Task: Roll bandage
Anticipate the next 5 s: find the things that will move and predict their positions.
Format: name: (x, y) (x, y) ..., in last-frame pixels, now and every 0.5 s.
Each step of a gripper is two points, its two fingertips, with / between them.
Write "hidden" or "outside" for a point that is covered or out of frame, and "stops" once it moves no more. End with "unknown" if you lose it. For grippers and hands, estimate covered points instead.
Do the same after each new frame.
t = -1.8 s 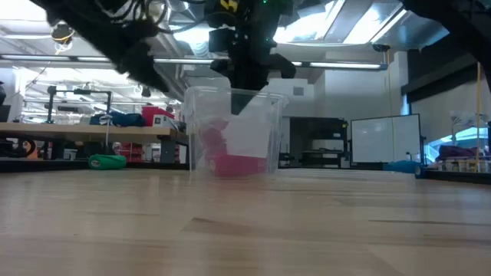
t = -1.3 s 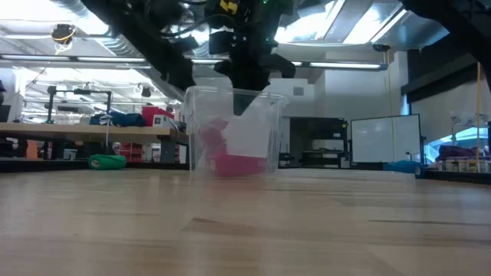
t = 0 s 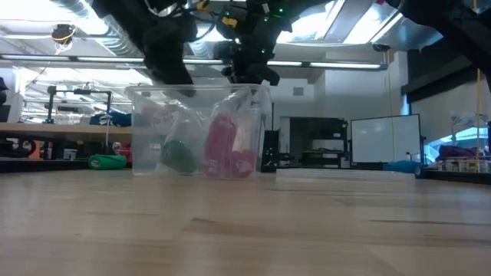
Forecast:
clear plastic bin: (199, 131) (202, 131) (211, 131) (225, 131) (230, 128) (232, 121) (233, 121) (237, 129) (237, 124) (236, 114) (238, 116)
bagged green bandage roll: (179, 156) (182, 156) (189, 156) (199, 156) (201, 153) (194, 145) (188, 146) (195, 156) (192, 154) (187, 148) (189, 150)
bagged pink bandage: (219, 146) (224, 146) (233, 146) (245, 147) (245, 143) (231, 133) (226, 133) (238, 145) (234, 142) (223, 134) (223, 136)
bagged pink bandage roll: (242, 163) (245, 164) (254, 164) (269, 164) (272, 160) (263, 151) (257, 154) (271, 163) (271, 160) (265, 151) (264, 154)
robot's left gripper: (191, 96)/(192, 93) (151, 75)/(154, 75) (125, 110)/(128, 111) (160, 126)/(161, 123) (167, 123)/(167, 120) (165, 125)/(165, 122) (166, 124)/(165, 122) (166, 124)/(166, 121) (168, 123)/(168, 120) (172, 118)/(171, 115) (171, 119)/(170, 115)
robot's right gripper: (232, 112)/(232, 112) (250, 115)/(250, 115) (260, 124)/(260, 124) (259, 124)/(259, 124) (273, 140)/(273, 140) (238, 140)/(238, 140) (244, 134)/(244, 134) (280, 128)/(280, 128) (264, 148)/(264, 148) (256, 141)/(255, 141) (252, 121)/(252, 121)

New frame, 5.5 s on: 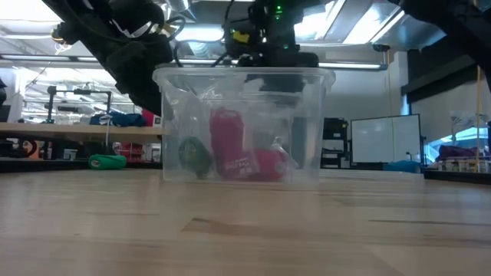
bagged pink bandage: (231, 143) (227, 142) (224, 143) stops
robot's left gripper: (171, 119)/(169, 116) (172, 118)/(171, 115) (170, 125)/(170, 122) (169, 130)/(167, 127) (161, 109)/(160, 108) (160, 101)/(159, 99) (171, 92)/(169, 90) (169, 93)/(169, 91) stops
robot's right gripper: (286, 124)/(286, 124) (255, 127)/(255, 127) (214, 112)/(214, 112) (249, 118)/(249, 118) (263, 68)/(263, 68) (294, 53)/(294, 53) (337, 138)/(338, 138) (340, 159)/(342, 158) (343, 166)/(344, 165) (346, 178)/(346, 177) (346, 181)/(346, 181)

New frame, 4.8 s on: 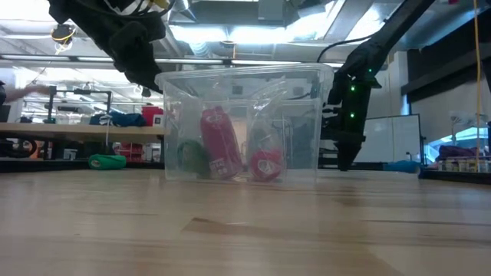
clear plastic bin: (243, 124) (243, 124) (243, 124) (243, 124) (243, 124) (243, 124) (243, 124) (243, 124) (243, 124) (237, 124) (204, 125)
clear lid with black handle: (349, 176) (346, 176) (346, 176) (351, 176) (358, 176) (359, 176) (360, 176) (362, 176) (367, 177) (380, 179) (380, 179)
bagged green bandage roll: (194, 159) (194, 159) (194, 159) (194, 159) (194, 159) (194, 159) (194, 159) (194, 159) (194, 159) (189, 158) (159, 157)
bagged pink bandage: (221, 143) (221, 143) (221, 143) (221, 143) (221, 143) (221, 143) (221, 143) (221, 143) (221, 143) (217, 143) (189, 142)
bagged pink bandage roll: (266, 164) (266, 164) (266, 164) (266, 164) (266, 164) (266, 164) (266, 164) (266, 164) (266, 164) (262, 164) (231, 163)
robot's left gripper: (169, 94)/(169, 91) (168, 97)/(169, 94) (168, 98)/(168, 95) (168, 97)/(168, 95) (168, 97)/(168, 95) (167, 98)/(168, 95) (168, 97)/(168, 95) (179, 79)/(179, 73) (197, 70)/(194, 62) (174, 72)/(170, 67) (163, 44)/(160, 37)
robot's right gripper: (347, 181)/(347, 180) (345, 181)/(346, 180) (345, 181)/(345, 180) (349, 170)/(349, 170) (349, 137)/(349, 137) (347, 139)/(348, 141) (387, 158)/(388, 164) (383, 176)/(384, 176) (392, 172)/(394, 173) (360, 113)/(356, 123) (274, 91)/(277, 102)

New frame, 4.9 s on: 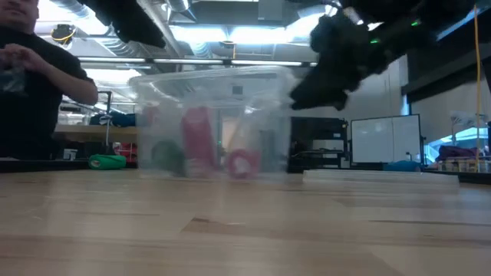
clear plastic bin: (214, 124) (164, 129) stops
clear lid with black handle: (380, 179) (380, 179) (380, 179) (367, 180) (370, 181) (373, 182) stops
bagged green bandage roll: (168, 157) (122, 156) (122, 156) (122, 156) (122, 156) (122, 156) (126, 157) stops
bagged pink bandage: (199, 142) (147, 143) (147, 143) (147, 143) (147, 143) (147, 143) (151, 143) stops
bagged pink bandage roll: (243, 163) (182, 162) (182, 162) (182, 162) (182, 162) (182, 162) (187, 162) (189, 162) hidden hidden hidden
robot's left gripper: (164, 45)/(160, 38) (162, 49)/(160, 42) (172, 63)/(170, 56) (181, 68)/(177, 58) (174, 99)/(171, 89) (221, 156)/(228, 152) (233, 175)/(243, 171) (240, 183)/(250, 179) (238, 186)/(246, 182) stops
robot's right gripper: (293, 98)/(294, 108) (250, 114)/(254, 117) (365, 163)/(362, 159) (360, 168)/(352, 172) (373, 127)/(358, 136) (433, 159)/(429, 158) (436, 174)/(444, 182) (426, 173)/(438, 192) (429, 161)/(438, 184) (454, 157)/(465, 186) (459, 174)/(476, 199)

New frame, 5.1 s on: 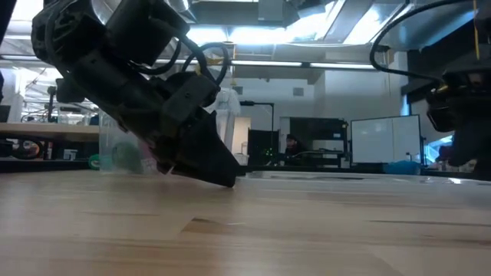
clear lid with black handle: (373, 185) (361, 152) (349, 120) (318, 54) (299, 8) (311, 12) (305, 21) (285, 14) (275, 14) (308, 75) (341, 136)
robot's left gripper: (236, 187)/(244, 184) (235, 189)/(243, 186) (234, 177)/(240, 174) (214, 62)/(214, 55) outside outside outside outside/(268, 2) outside outside outside
robot's right gripper: (451, 177)/(468, 202) (401, 121)/(404, 153) (403, 119)/(403, 122) (381, 62)/(380, 63) outside outside (335, 10)/(335, 11) (316, 6)/(316, 7) outside outside (309, 30)/(310, 37)

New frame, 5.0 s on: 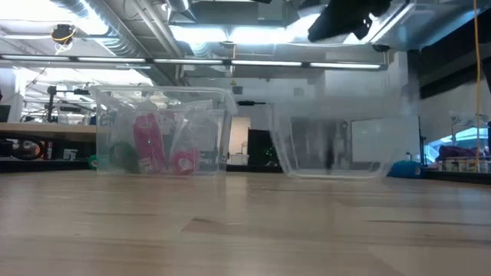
clear lid with black handle: (341, 136) (355, 179) (351, 178) (340, 167) (328, 127) (314, 66) (302, 26) (296, 18) (300, 17) (292, 23) (242, 6)
robot's left gripper: outside (264, 25)/(265, 25) (234, 86)/(235, 86) (234, 85)/(234, 85) (247, 20)/(247, 20) (261, 3)/(263, 4) (265, 16)/(272, 21) (280, 21)/(287, 27) (282, 16)/(290, 21) (286, 16)/(287, 17) outside
robot's right gripper: (309, 30)/(310, 37) (343, 81)/(342, 83) (363, 173)/(358, 169) (357, 192)/(356, 191) (339, 90)/(339, 90) outside outside outside outside outside outside

